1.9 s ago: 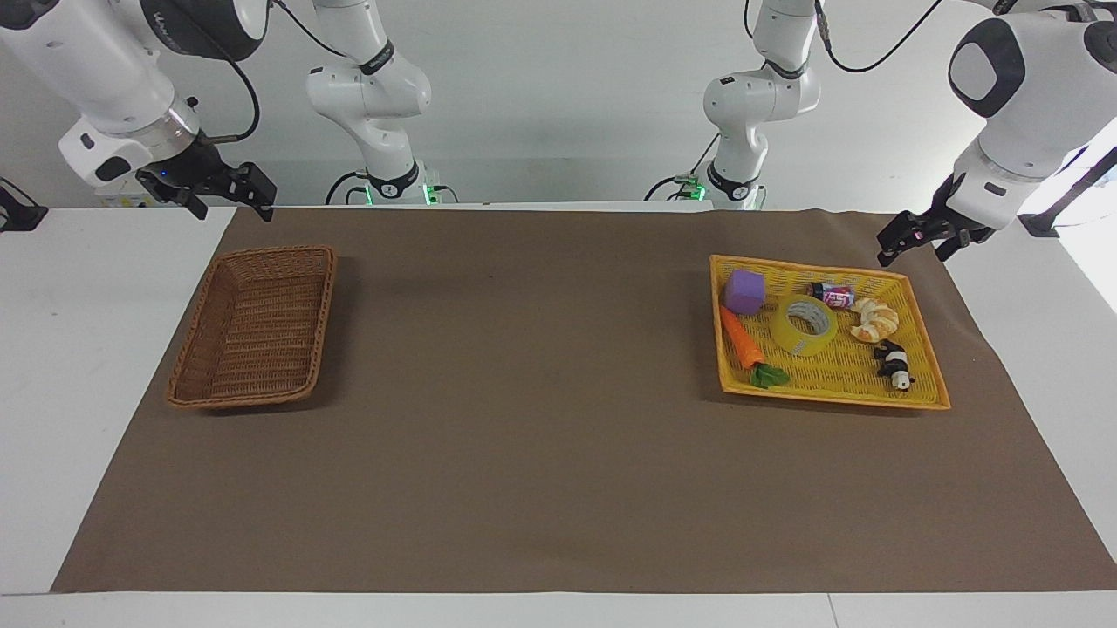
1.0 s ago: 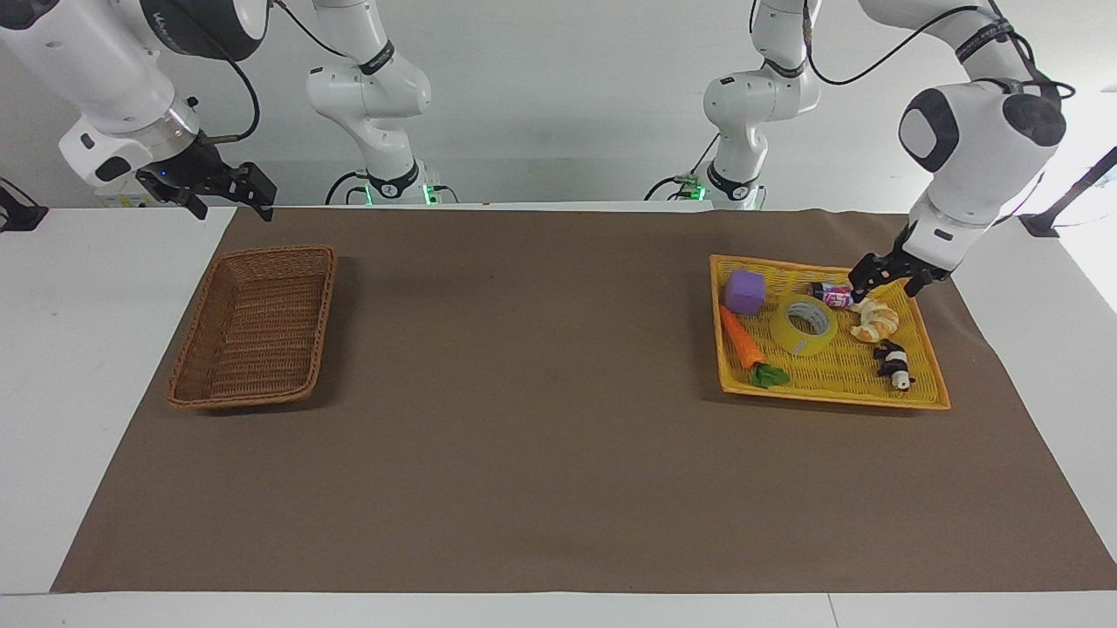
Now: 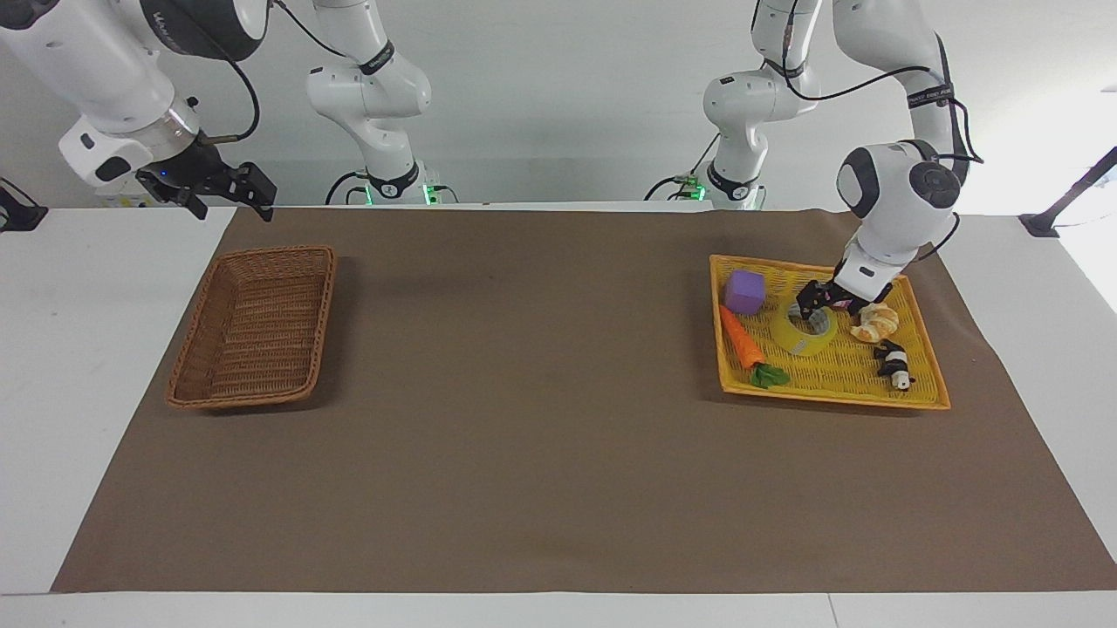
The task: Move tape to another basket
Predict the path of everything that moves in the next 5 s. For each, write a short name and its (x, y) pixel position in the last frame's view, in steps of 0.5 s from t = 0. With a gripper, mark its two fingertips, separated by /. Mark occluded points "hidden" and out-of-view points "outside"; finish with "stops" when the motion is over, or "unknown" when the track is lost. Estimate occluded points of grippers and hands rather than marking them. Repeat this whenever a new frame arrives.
yellow tape roll: (805, 324) (804, 324) (804, 324) (811, 321) (806, 319) (739, 326) (668, 326) (649, 323) stops
robot's left gripper: (806, 317)/(850, 313) (804, 325)/(847, 321) (797, 331)/(834, 327) (815, 332)/(825, 331) (842, 320)/(852, 319) (752, 334)/(762, 334) (673, 336)/(682, 335) (658, 332)/(667, 332) stops
robot's right gripper: (206, 214)/(267, 216) (206, 214)/(267, 216) (206, 214)/(267, 216) (206, 214)/(267, 216) (206, 214)/(267, 216) (206, 214)/(267, 216) (230, 228)/(287, 215) (362, 273)/(395, 240) (505, 327)/(535, 294) (579, 330)/(612, 299) (601, 329)/(636, 299)

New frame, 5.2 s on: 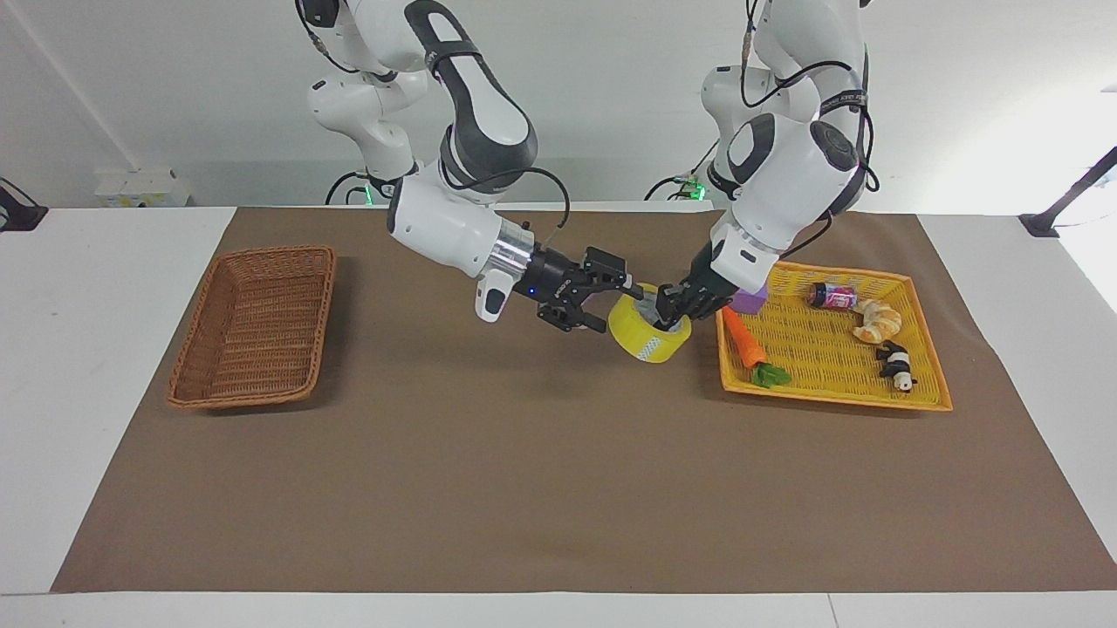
yellow tape roll: (649, 323) (651, 323) (651, 324) (651, 324) (651, 325) (640, 335) (589, 351) (453, 343) (292, 309) (258, 293) (280, 304)
robot's left gripper: (659, 333)/(669, 332) (660, 333)/(669, 333) (660, 333)/(670, 333) (661, 334)/(671, 333) (661, 334)/(671, 333) (671, 297)/(713, 299) (833, 285)/(875, 279) (894, 277)/(947, 272) (913, 275)/(967, 270) (925, 273)/(979, 268) (922, 269)/(975, 264)
robot's right gripper: (606, 326)/(641, 295) (612, 324)/(643, 297) (617, 322)/(648, 295) (623, 323)/(646, 303) (624, 324)/(645, 306) (618, 329)/(638, 312) (582, 348)/(601, 332) (426, 348)/(438, 333) (255, 305)/(265, 293) (236, 291)/(246, 279) (264, 307)/(276, 294)

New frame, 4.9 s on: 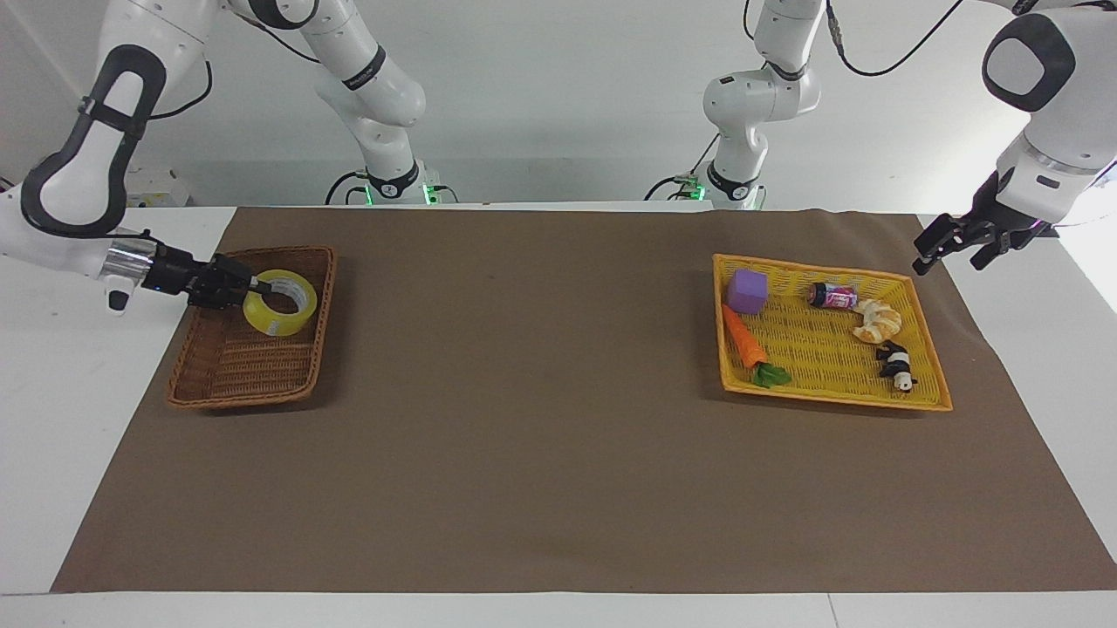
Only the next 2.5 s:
robot's left gripper: (922, 270)/(976, 264) (926, 272)/(981, 267) (942, 275)/(999, 268) (912, 262)/(969, 259) (903, 258)/(960, 256) (903, 257)/(961, 257)
robot's right gripper: (260, 304)/(271, 292) (267, 308)/(279, 296) (214, 310)/(250, 286) (211, 265)/(268, 255) (198, 231)/(260, 227) (207, 232)/(271, 231)

